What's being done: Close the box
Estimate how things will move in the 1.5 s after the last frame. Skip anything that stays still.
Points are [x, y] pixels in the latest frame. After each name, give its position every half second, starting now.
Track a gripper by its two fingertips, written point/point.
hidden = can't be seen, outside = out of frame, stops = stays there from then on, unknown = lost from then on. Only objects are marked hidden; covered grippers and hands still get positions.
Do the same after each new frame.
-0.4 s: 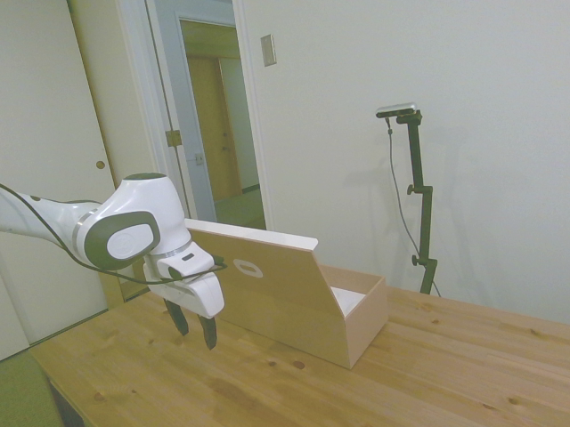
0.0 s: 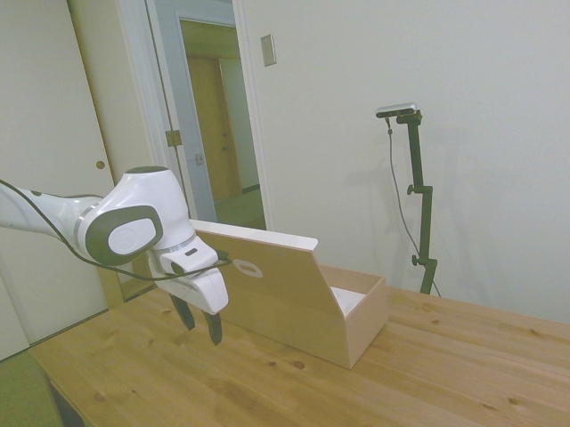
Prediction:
gripper: [218, 344]/[194, 330] [236, 305]/[212, 292] [266, 265]/[241, 255] [276, 257]/[251, 247]

